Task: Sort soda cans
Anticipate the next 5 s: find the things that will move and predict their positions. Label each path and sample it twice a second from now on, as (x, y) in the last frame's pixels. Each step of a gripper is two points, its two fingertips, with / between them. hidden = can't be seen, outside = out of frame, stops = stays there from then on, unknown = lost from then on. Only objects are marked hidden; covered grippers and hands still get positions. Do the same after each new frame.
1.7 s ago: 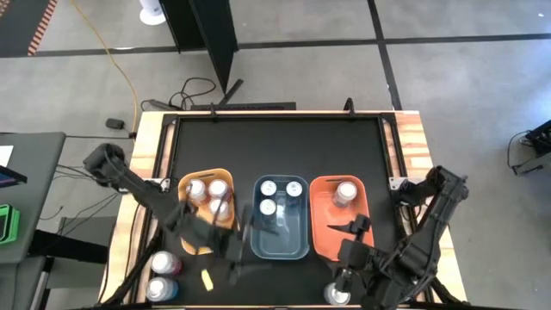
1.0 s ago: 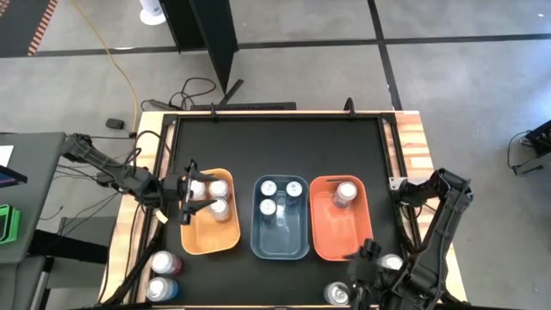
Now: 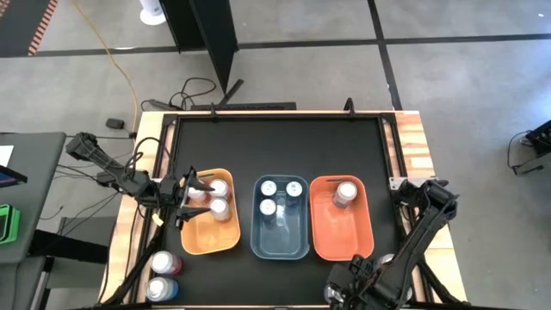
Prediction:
white-capped bottle with dark drink: (337, 294) (337, 294) (337, 294) (335, 293) hidden hidden (327, 198) hidden hidden hidden hidden
robot's right gripper: (330, 300)/(341, 277) (330, 302)/(342, 279) (329, 304)/(339, 282) (329, 305)/(336, 286) (318, 263)/(326, 242) (300, 215)/(310, 198) (322, 204)/(334, 189) (319, 201)/(329, 187) (316, 199)/(326, 187) stops

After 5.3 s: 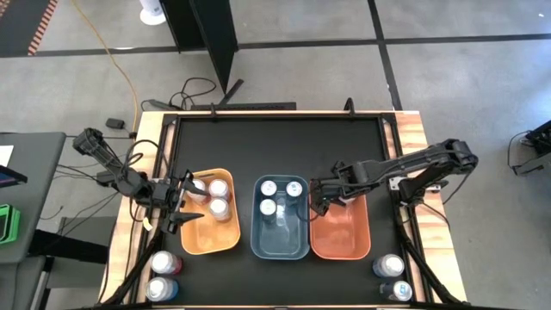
white-capped bottle with blue drink: (388, 266) (388, 266) (388, 266) (388, 266) (388, 266) (388, 266) hidden hidden (389, 251) (368, 228) hidden
robot's left gripper: (209, 196)/(203, 215) (207, 190)/(202, 210) (208, 182)/(206, 202) stops
robot's right gripper: (312, 197)/(323, 180) (325, 209)/(335, 190) (380, 255)/(392, 236) (387, 272)/(403, 254) (387, 275)/(406, 258) (382, 279)/(399, 262) (373, 273)/(388, 258) (371, 272)/(383, 258) (377, 263)/(388, 248) (369, 233)/(379, 219) (338, 217)/(349, 202)

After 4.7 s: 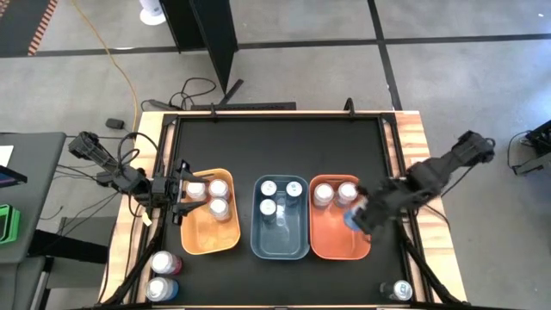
robot's left gripper: (208, 182)/(206, 202) (209, 183)/(206, 203) (209, 184)/(206, 204) (209, 184)/(206, 204) (209, 184)/(206, 204) (209, 185)/(206, 205) (211, 186)/(207, 206) (219, 192)/(216, 211) stops
robot's right gripper: (353, 220)/(364, 207) (338, 221)/(350, 206) (343, 220)/(358, 210) (339, 220)/(358, 207) (340, 216)/(359, 203) (343, 213)/(361, 197) (374, 271)/(381, 248) (407, 283)/(416, 260) (405, 295)/(416, 273) (397, 300)/(408, 278) (395, 301)/(406, 279)

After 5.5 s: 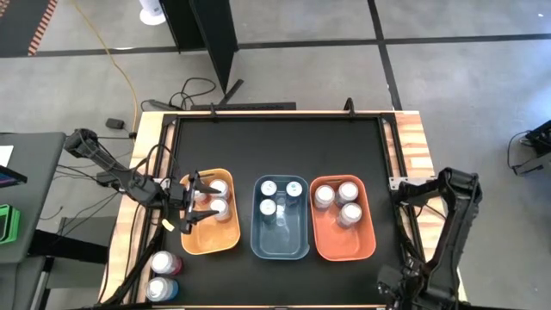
dark soda can with silver top: (394, 291) (381, 284) (335, 254) hidden hidden hidden hidden hidden hidden (289, 214) (289, 214)
robot's right gripper: (391, 301)/(398, 285) (384, 294)/(390, 279) (347, 272)/(349, 255) (302, 226)/(305, 211) (294, 224)/(296, 210) (288, 221)/(292, 206) (286, 221)/(291, 203) (287, 217)/(293, 199) (287, 223)/(295, 203) (293, 272)/(298, 253) (303, 230)/(303, 230)

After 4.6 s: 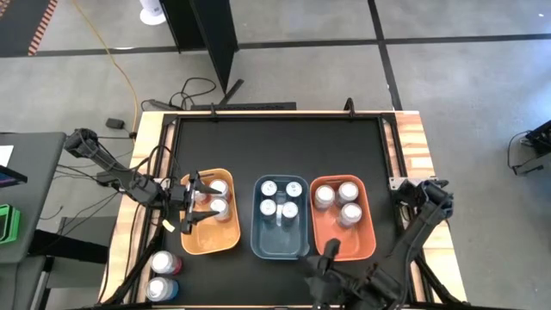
robot's left gripper: (221, 193)/(218, 212) (221, 191)/(219, 210) (223, 185)/(222, 203) (223, 184)/(226, 199) (183, 226)/(187, 237) (150, 255)/(160, 272) (152, 254)/(165, 272) (143, 256)/(160, 270) (152, 258)/(169, 271) (159, 256)/(173, 269) (162, 256)/(174, 269)
robot's right gripper: (294, 268)/(297, 256) (310, 218)/(310, 218) (315, 210)/(315, 210) (316, 206)/(316, 206) (316, 208)/(316, 208) (316, 205)/(316, 205) (312, 203)/(312, 203) (316, 217)/(316, 216) (318, 221)/(318, 221) stops

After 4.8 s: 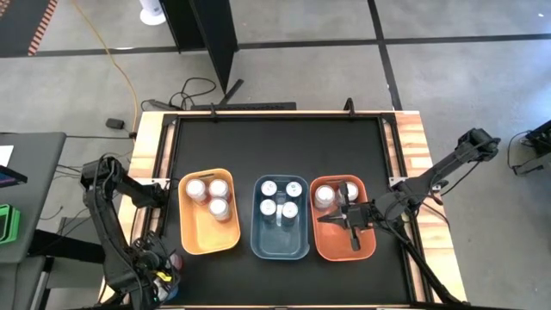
white-capped bottle with red drink: (167, 263) (171, 256) (177, 246) (186, 225) (192, 212) stops
robot's left gripper: (161, 256)/(174, 268) (155, 255)/(168, 269) (166, 230)/(177, 243) (182, 209)/(194, 222) (181, 205)/(194, 217) (183, 207)/(196, 219) (183, 205)/(198, 218) (184, 204)/(199, 218) (180, 202)/(195, 218) (149, 263)/(163, 281) (148, 284)/(159, 305)

